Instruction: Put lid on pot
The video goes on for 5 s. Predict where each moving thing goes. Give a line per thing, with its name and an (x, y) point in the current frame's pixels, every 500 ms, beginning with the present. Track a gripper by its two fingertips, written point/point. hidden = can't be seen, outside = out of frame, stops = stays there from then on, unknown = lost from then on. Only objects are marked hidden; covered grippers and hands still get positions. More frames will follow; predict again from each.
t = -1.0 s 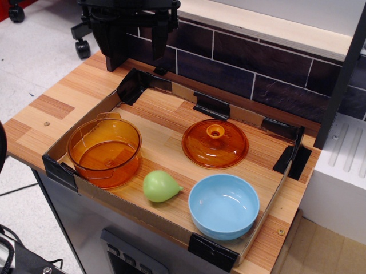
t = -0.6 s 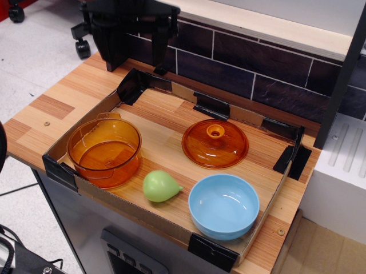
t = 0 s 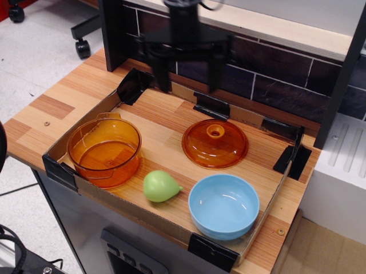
transparent orange lid: (215, 143) (215, 143) (215, 143) (216, 143) (216, 144) (211, 127) (188, 103) (133, 109) (108, 116) (107, 126) (107, 136)
black robot gripper: (165, 91)/(213, 92) (195, 121)/(242, 122) (198, 133)/(244, 135) (198, 138)/(237, 140) (205, 142)/(229, 144) (199, 124)/(224, 125) (173, 99)/(200, 99) (117, 105)/(141, 105) (89, 114)/(112, 115) (90, 123)/(113, 125) (91, 132)/(113, 134)

